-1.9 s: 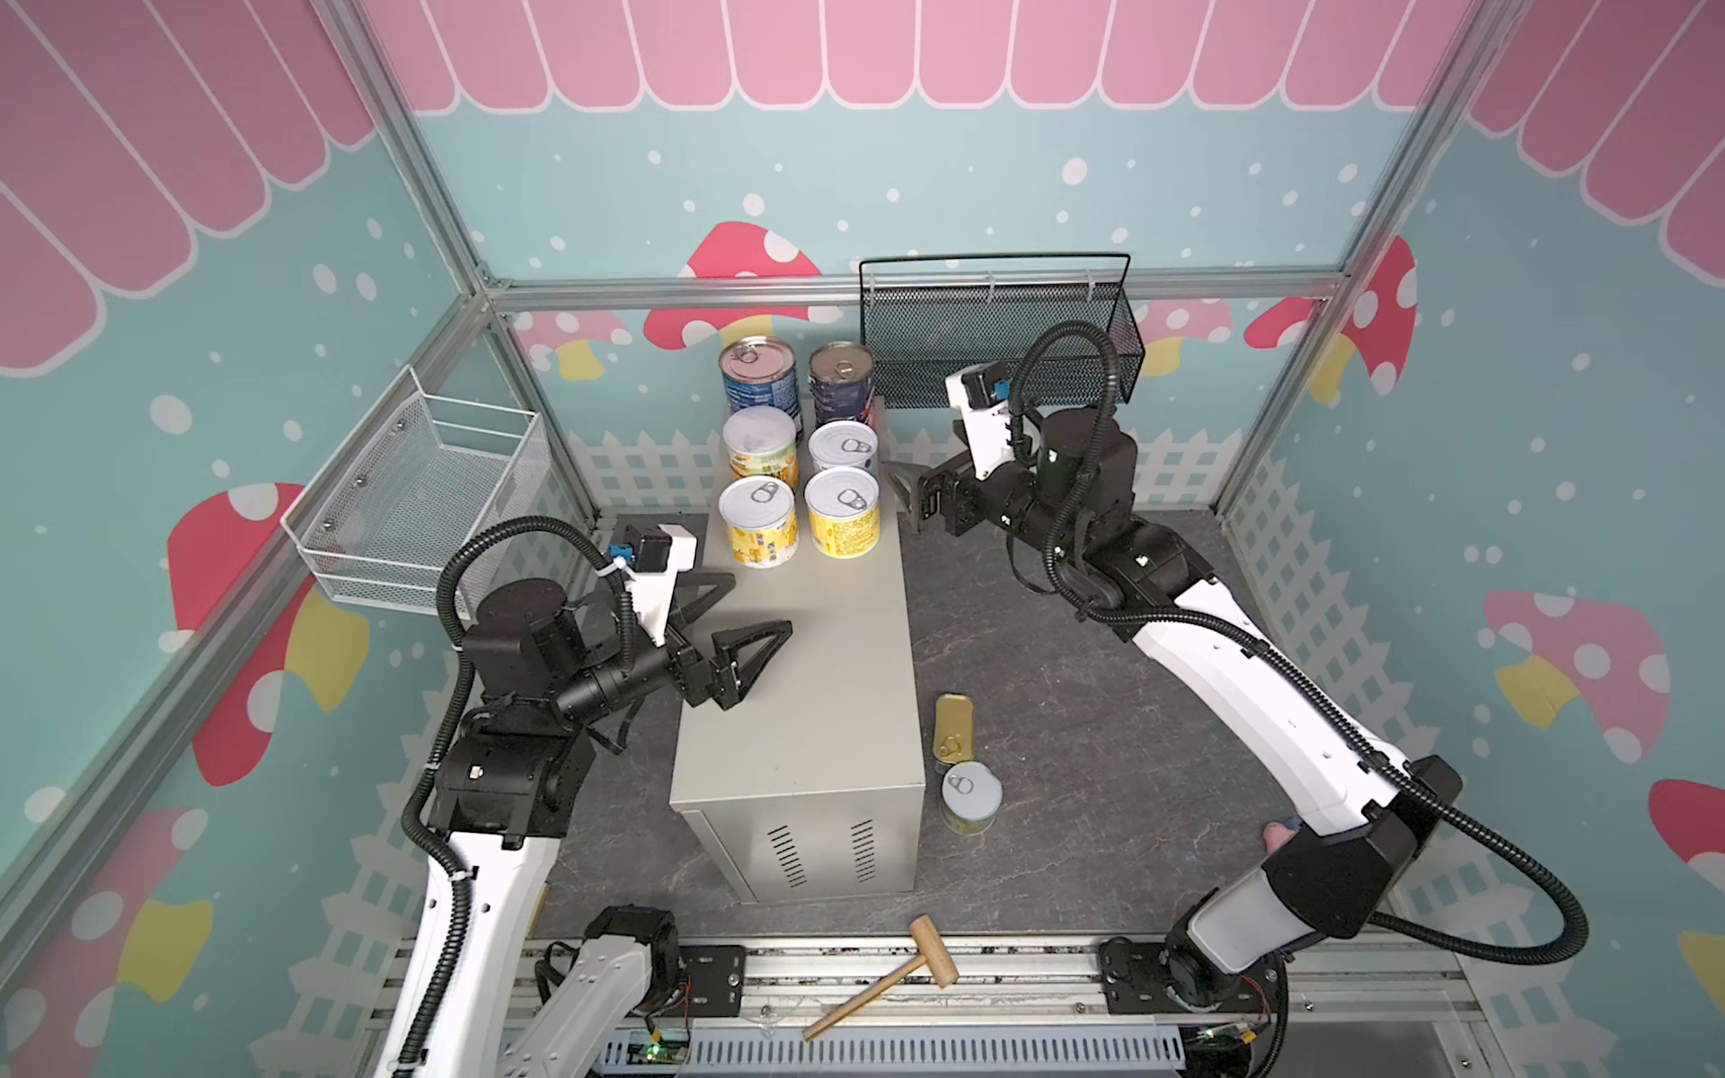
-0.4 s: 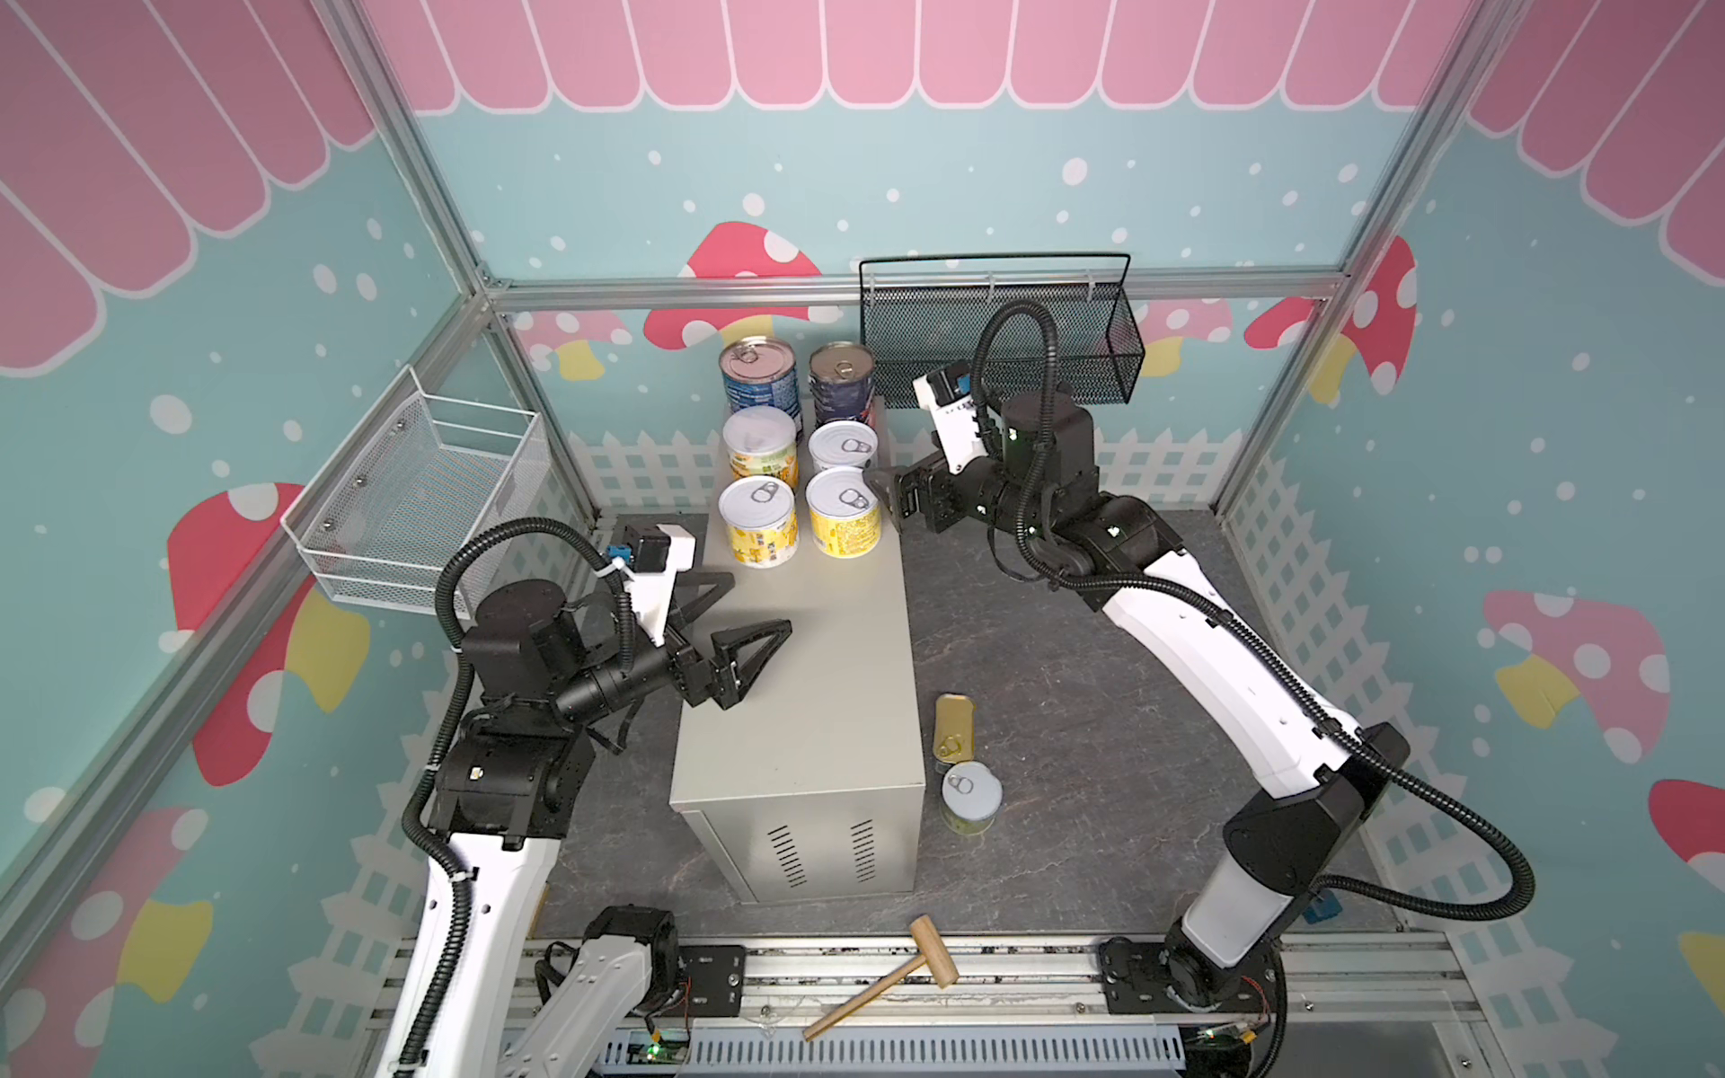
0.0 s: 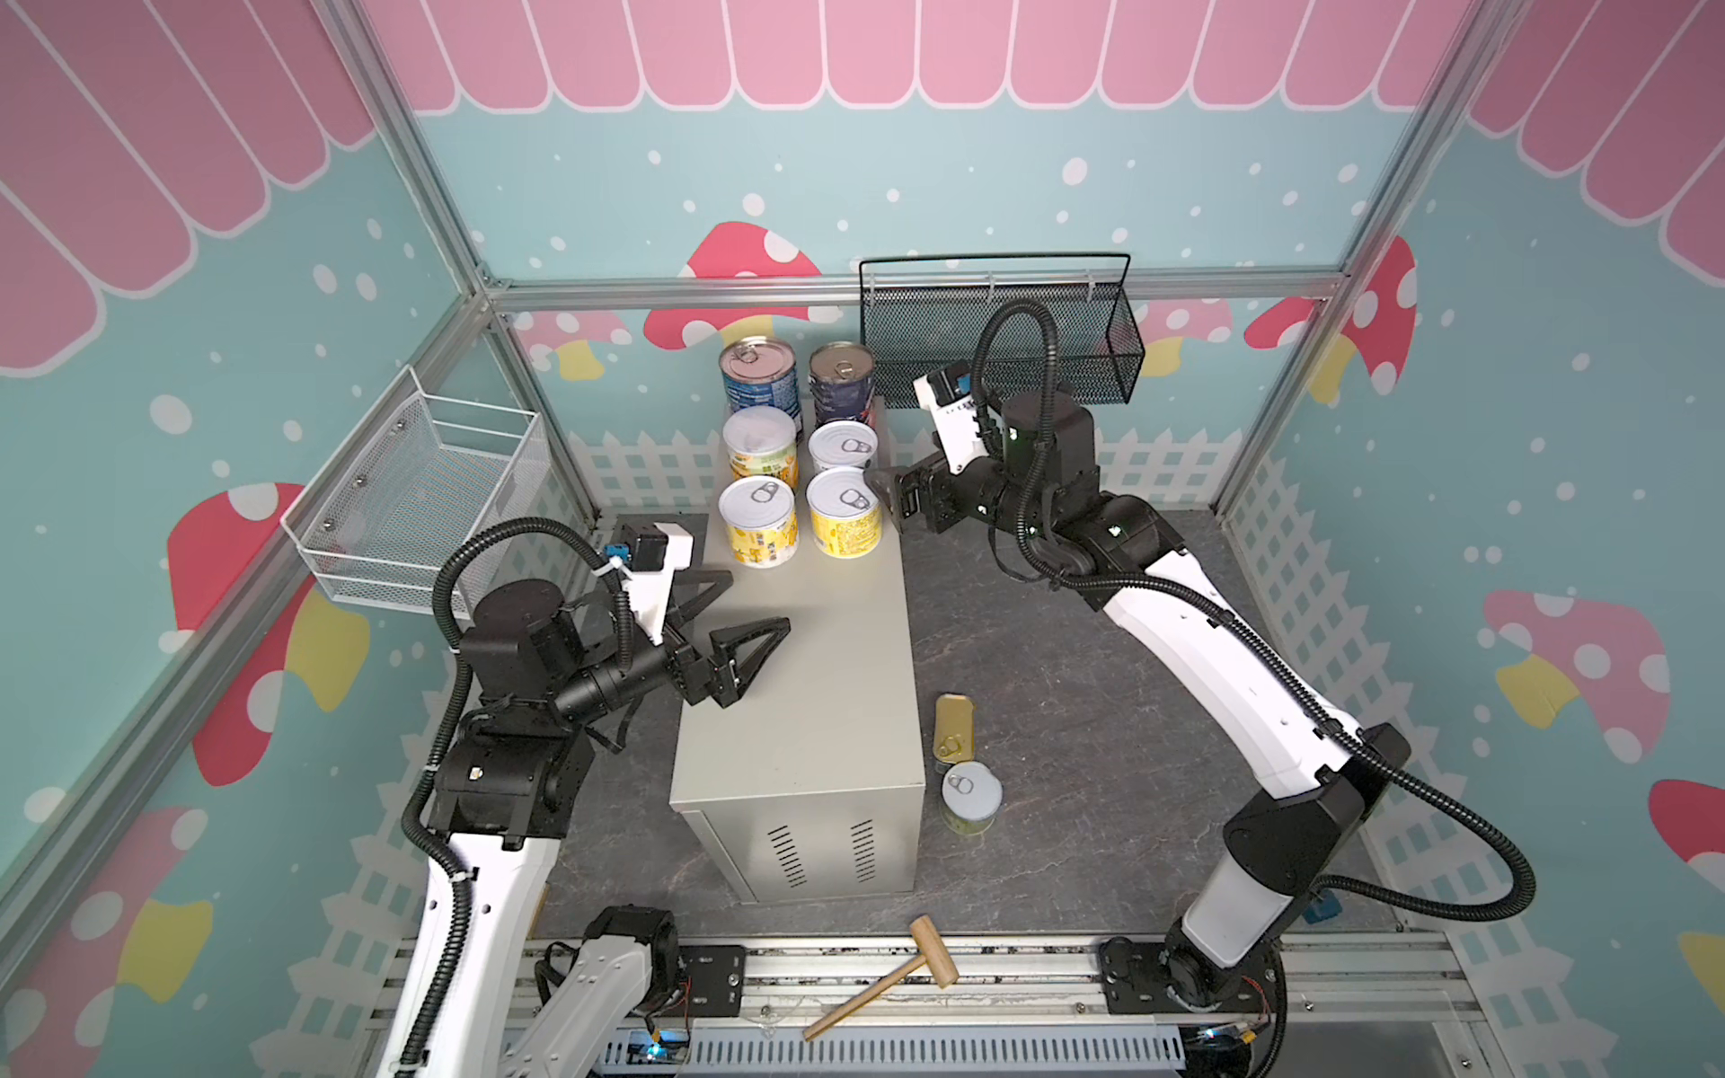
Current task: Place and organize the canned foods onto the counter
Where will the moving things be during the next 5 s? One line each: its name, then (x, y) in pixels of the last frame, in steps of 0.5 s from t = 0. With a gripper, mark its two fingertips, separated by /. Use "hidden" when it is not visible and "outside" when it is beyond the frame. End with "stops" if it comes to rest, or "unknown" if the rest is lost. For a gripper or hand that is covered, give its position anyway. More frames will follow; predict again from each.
robot's left gripper: (732, 578)/(786, 624) (732, 578)/(786, 624) (732, 579)/(786, 624) (732, 579)/(786, 624) (732, 577)/(786, 623) (732, 578)/(786, 623) (733, 578)/(787, 624) (705, 579)/(777, 612) (676, 585)/(755, 612) stops
robot's right gripper: (869, 472)/(932, 446) (869, 473)/(933, 446) (870, 473)/(933, 446) (872, 475)/(936, 448) (869, 477)/(932, 448) (874, 413)/(943, 379) (983, 495)/(1059, 475) (1022, 679)/(1091, 671) (975, 776)/(1036, 761) (947, 826)/(1006, 810) (937, 806)/(986, 795)

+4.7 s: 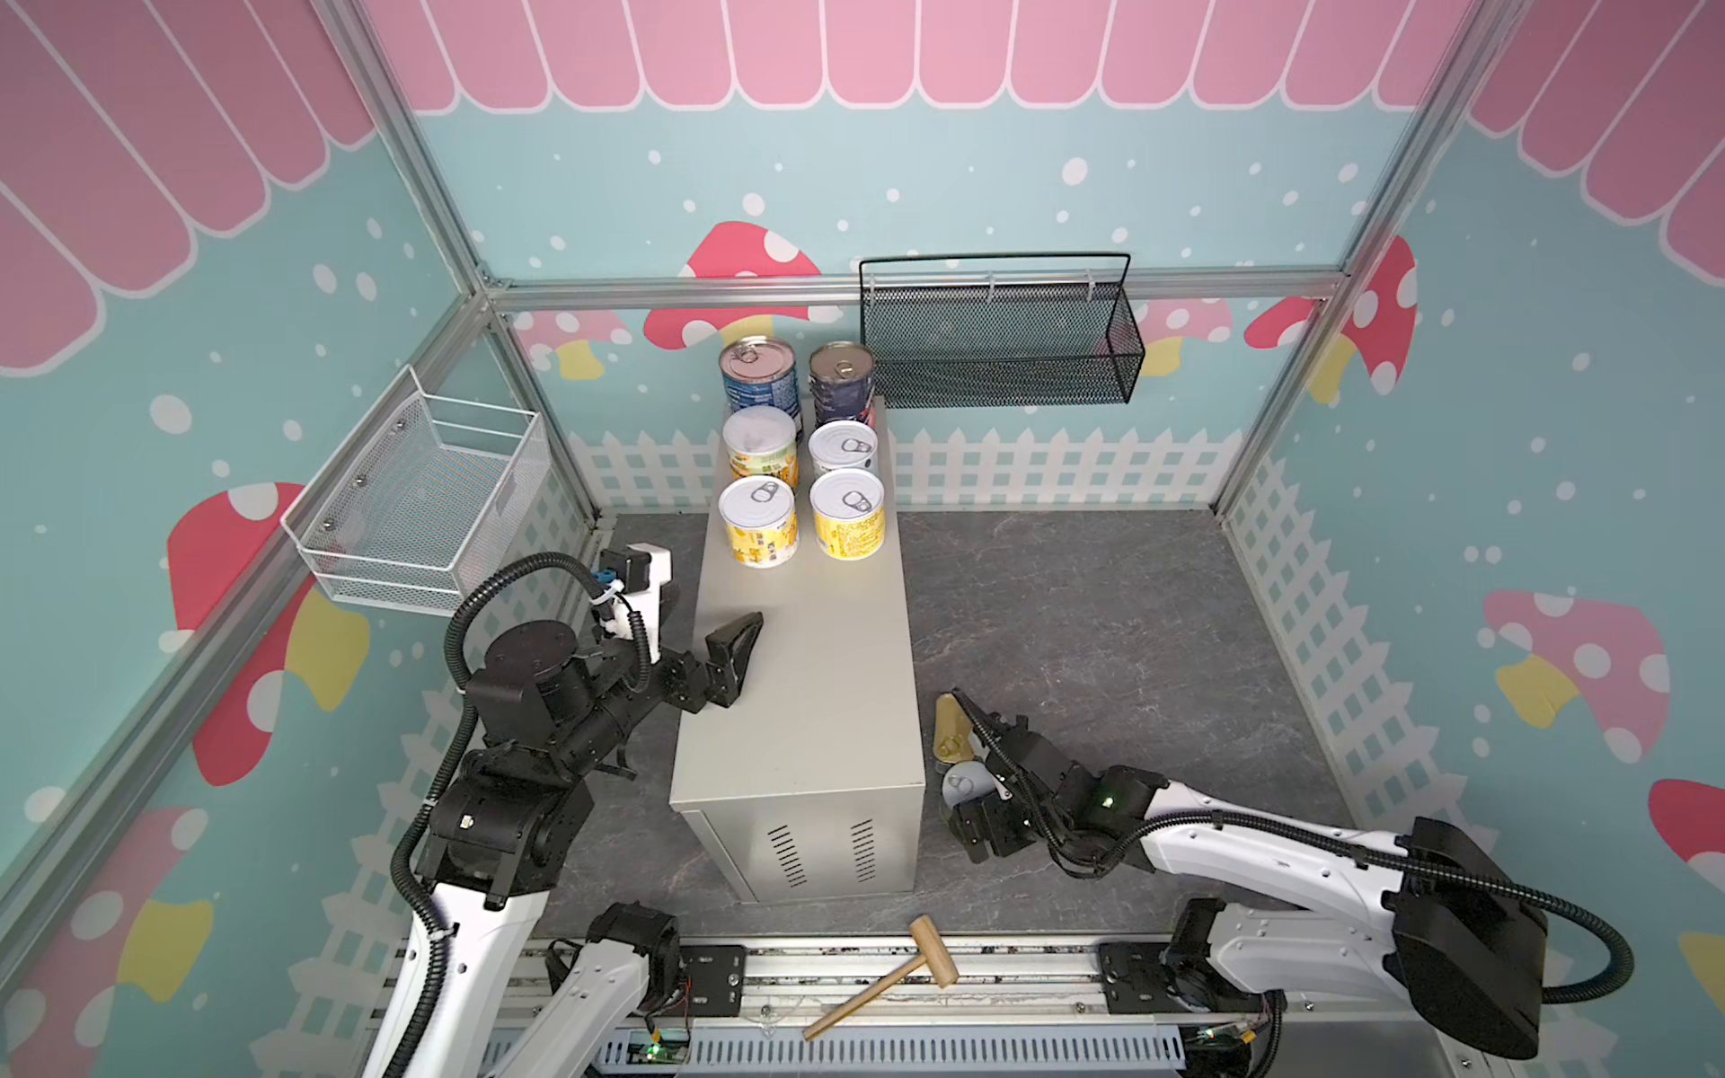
green can with white lid: (970, 798) (972, 761) (974, 725) (970, 663) (941, 582) (853, 610) (806, 627) (801, 631) (789, 617) (768, 593) (755, 584)
robot's left gripper: (681, 591)/(759, 618) (684, 591)/(761, 618) (684, 591)/(762, 618) (686, 592)/(762, 620) (677, 604)/(755, 635) (681, 616)/(758, 655) (724, 634)/(786, 689) (740, 617)/(805, 672) (774, 595)/(845, 645) (727, 576)/(803, 608) (713, 569)/(791, 596)
robot's right gripper: (944, 823)/(1003, 808) (938, 803)/(983, 791) (944, 779)/(990, 765) (954, 654)/(1008, 630) (909, 606)/(957, 563) (831, 636)/(870, 590) (763, 641)/(813, 579) (859, 596)/(926, 533) (877, 633)/(943, 575) (869, 642)/(931, 580) (857, 634)/(918, 571)

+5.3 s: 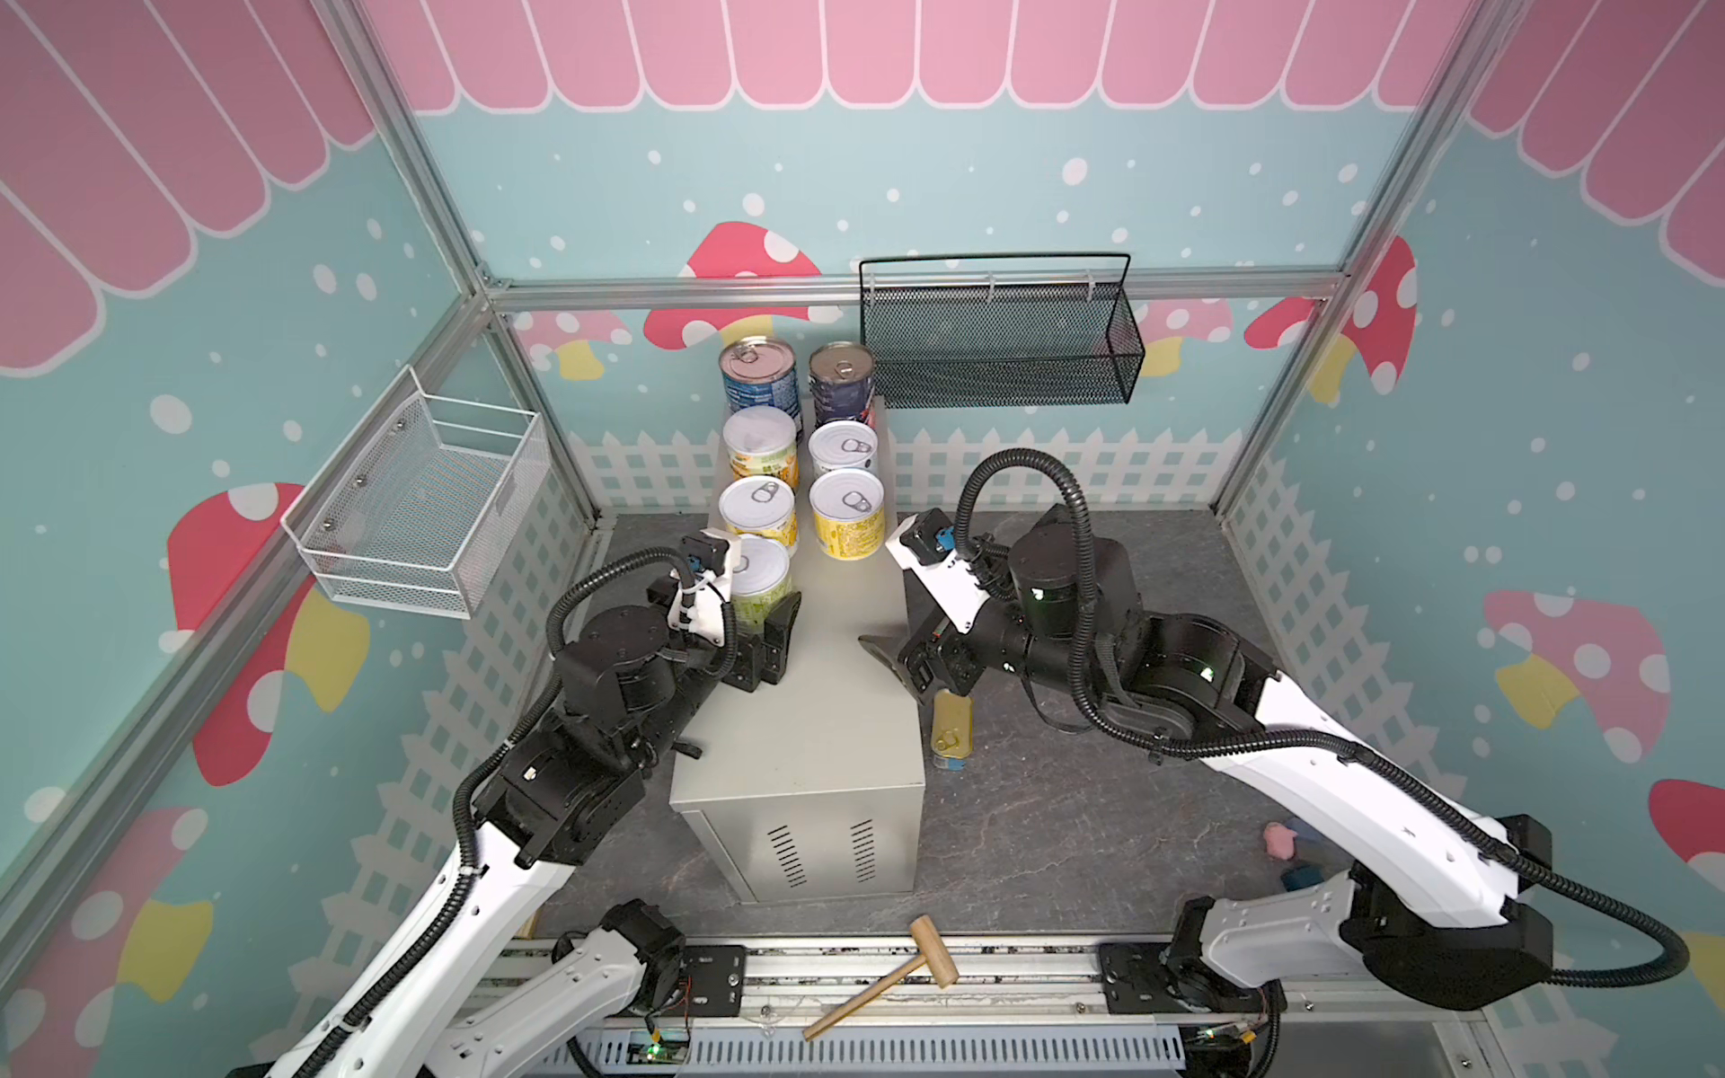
robot's left gripper: (722, 568)/(798, 596) (691, 583)/(779, 615) (588, 636)/(690, 649) (572, 612)/(674, 610) (615, 597)/(706, 601) (623, 588)/(711, 594) (630, 587)/(716, 594) (622, 586)/(708, 590) (592, 591)/(684, 589) (614, 589)/(704, 604) (634, 604)/(720, 632)
robot's right gripper: (856, 636)/(917, 574) (862, 635)/(924, 574) (854, 605)/(921, 547) (850, 601)/(917, 545) (852, 598)/(921, 544) (854, 596)/(924, 545) (856, 601)/(925, 550) (858, 603)/(928, 553) (898, 580)/(972, 546) (982, 660)/(1052, 648) (959, 751)/(1018, 743)

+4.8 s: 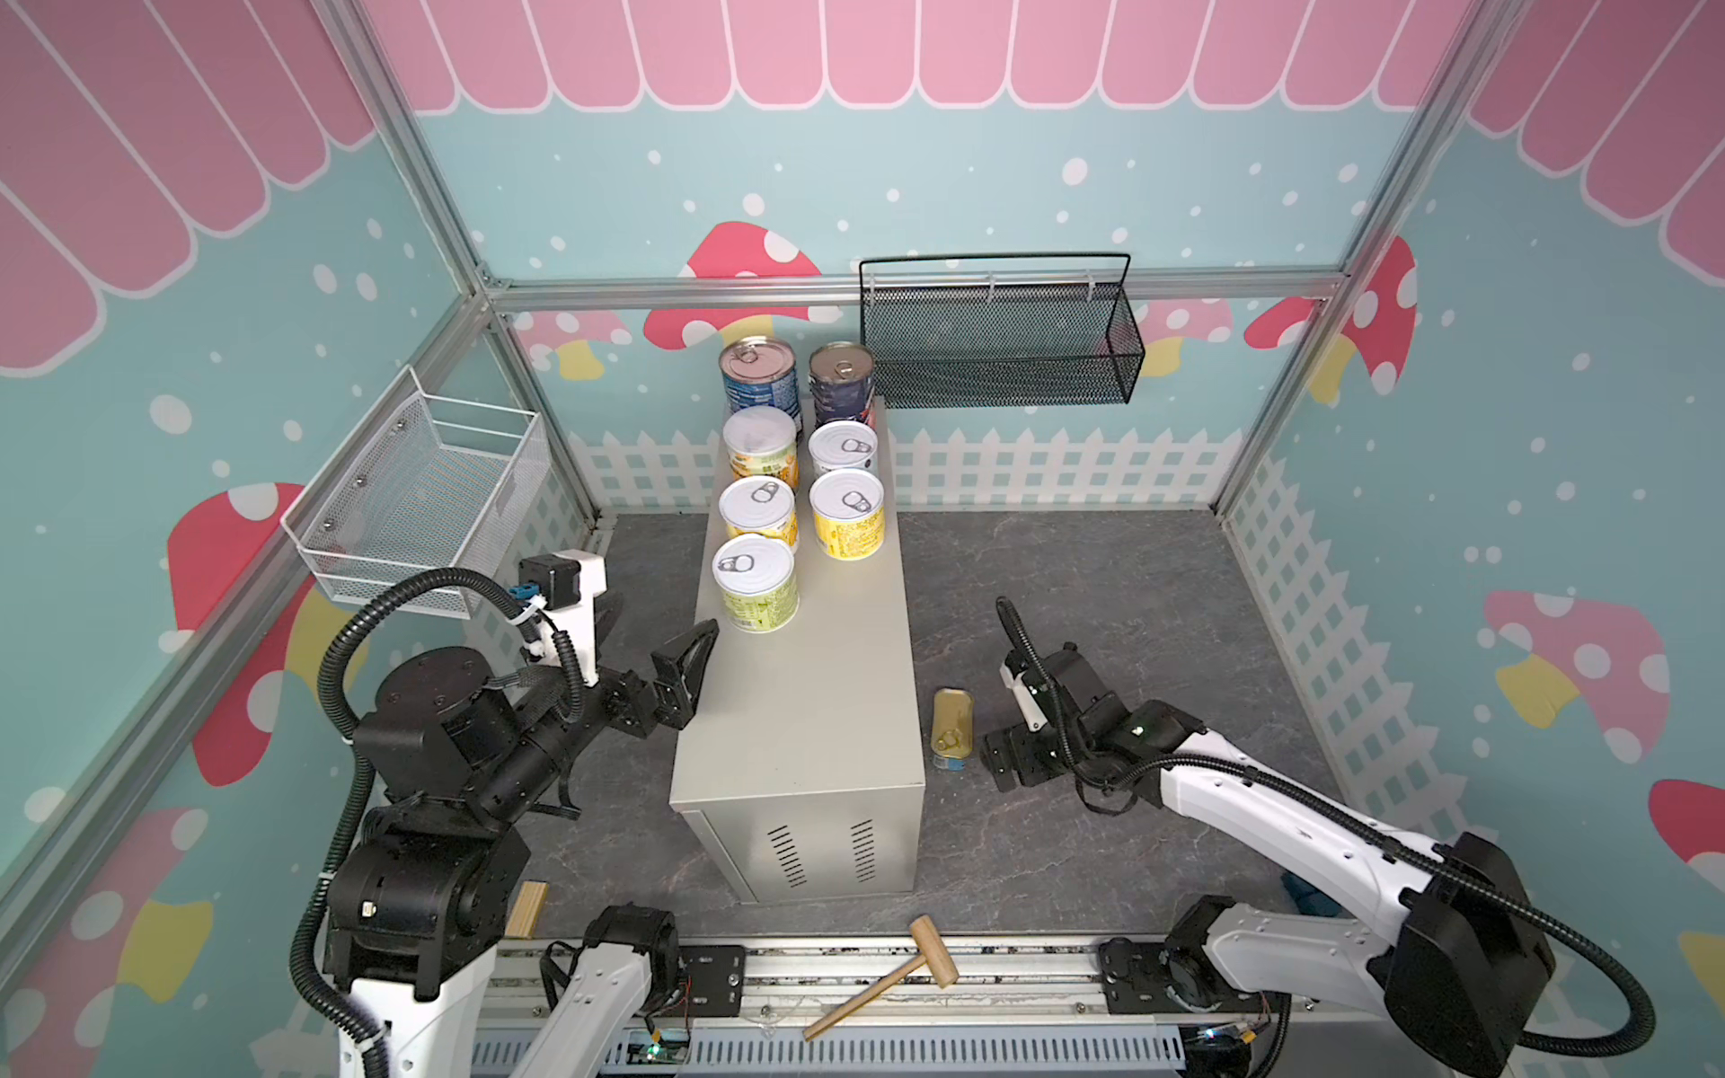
rectangular blue tin with gold lid: (952, 728) (952, 728) (952, 728) (959, 722) (974, 716) (1000, 611) (969, 555) (935, 561) (905, 578) (874, 595) (868, 597)
robot's right gripper: (977, 753)/(1039, 742) (940, 739)/(996, 738) (926, 722)/(980, 725) (933, 722)/(974, 723) (955, 727)/(988, 726) (977, 631)/(1012, 619) (947, 577)/(974, 544) (884, 608)/(903, 570) (853, 613)/(871, 573) (850, 610)/(870, 566) (844, 615)/(872, 559)

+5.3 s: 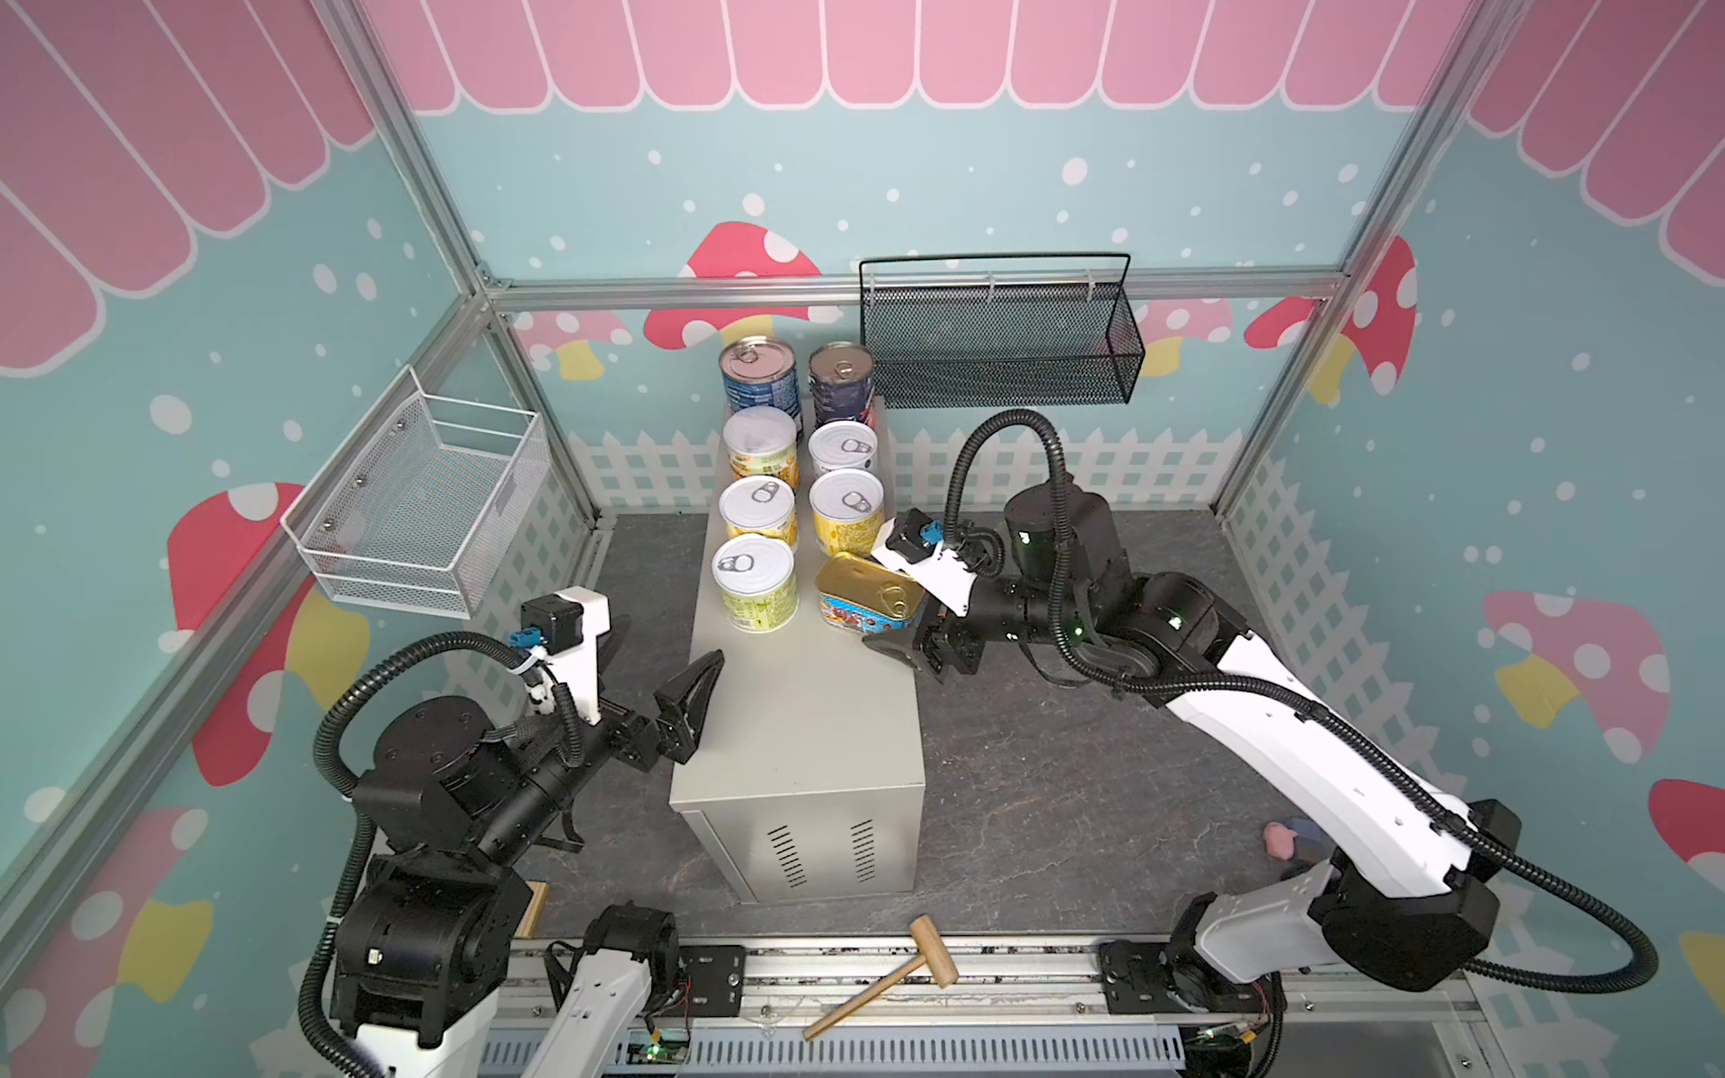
robot's right gripper: (861, 638)/(891, 577) (866, 630)/(898, 574) (874, 606)/(913, 550) stops

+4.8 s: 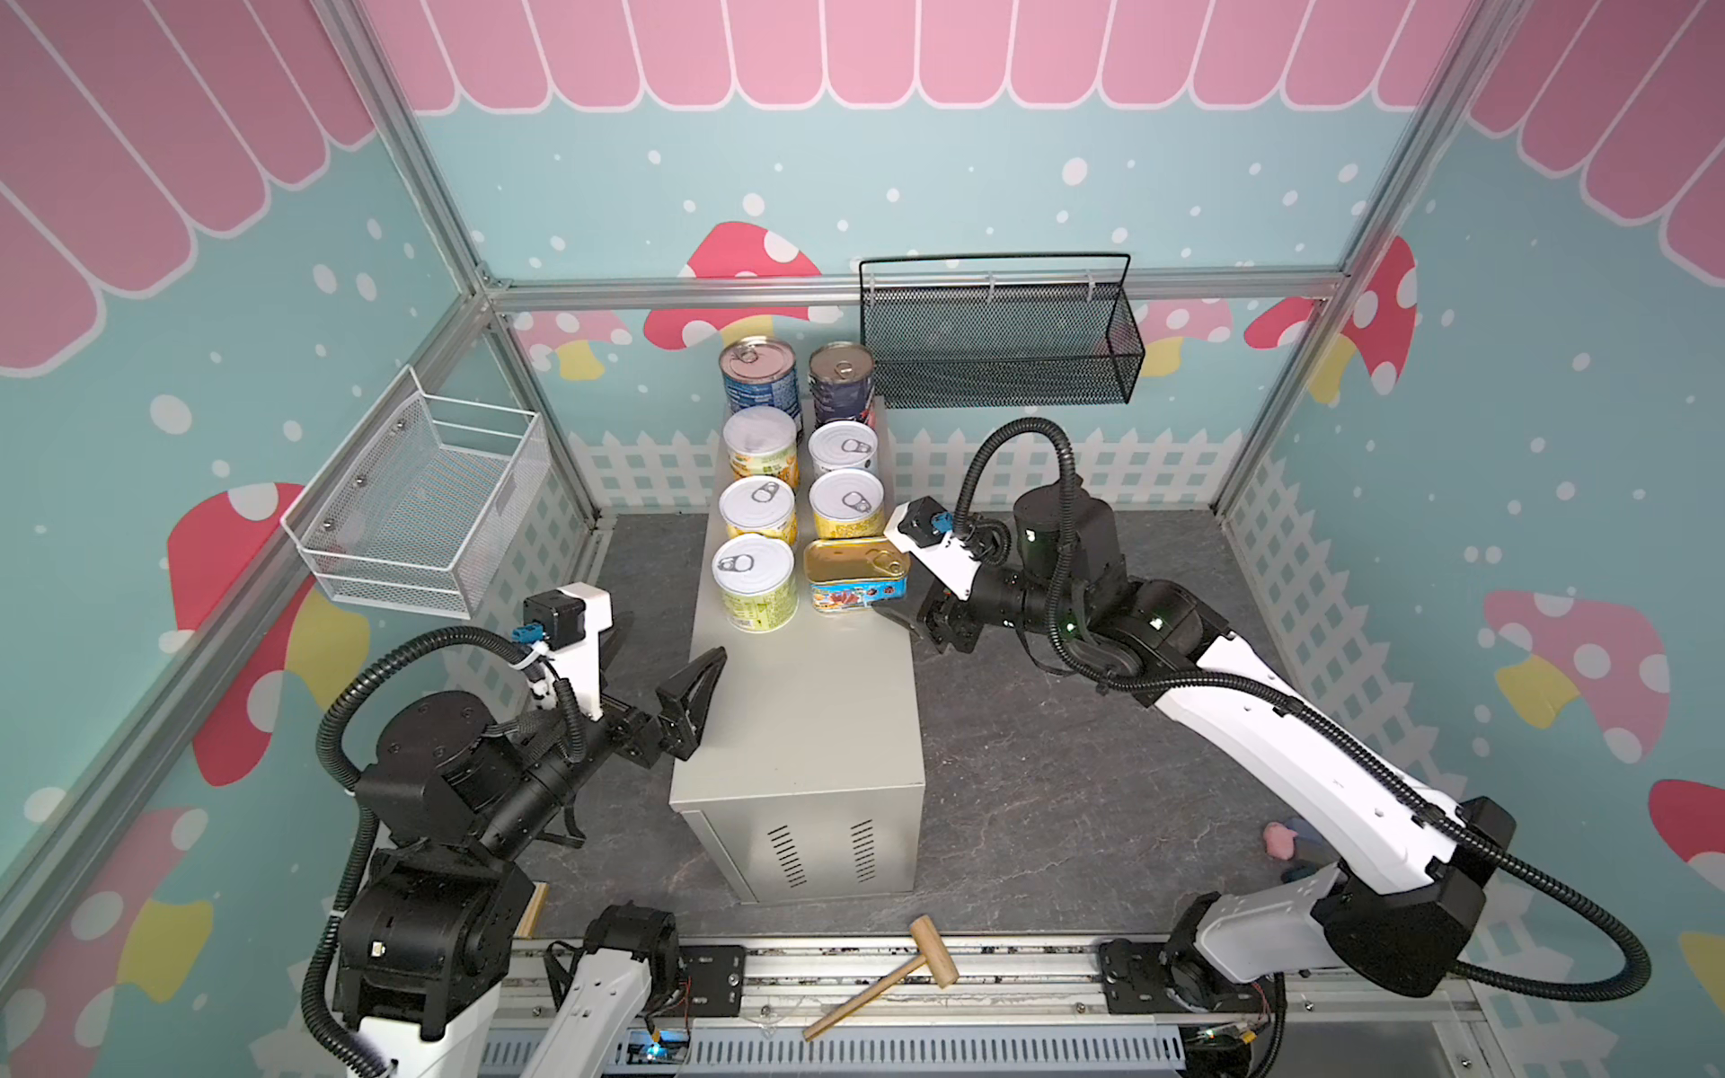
robot's left gripper: (637, 617)/(722, 652) (638, 618)/(724, 652) (638, 619)/(724, 653) (638, 619)/(724, 653) (639, 618)/(724, 652) (640, 616)/(725, 649) (618, 601)/(708, 627) (564, 587)/(663, 586) (534, 589)/(633, 568) (555, 605)/(646, 591) (565, 624)/(649, 605)
robot's right gripper: (872, 603)/(902, 554) (871, 603)/(900, 556) (871, 602)/(898, 557) (872, 604)/(897, 559) (872, 606)/(902, 556) (892, 583)/(941, 520) (951, 496)/(1028, 454) (972, 508)/(1046, 477) (1004, 553)/(1072, 539) (979, 576)/(1038, 555) (929, 587)/(990, 557)

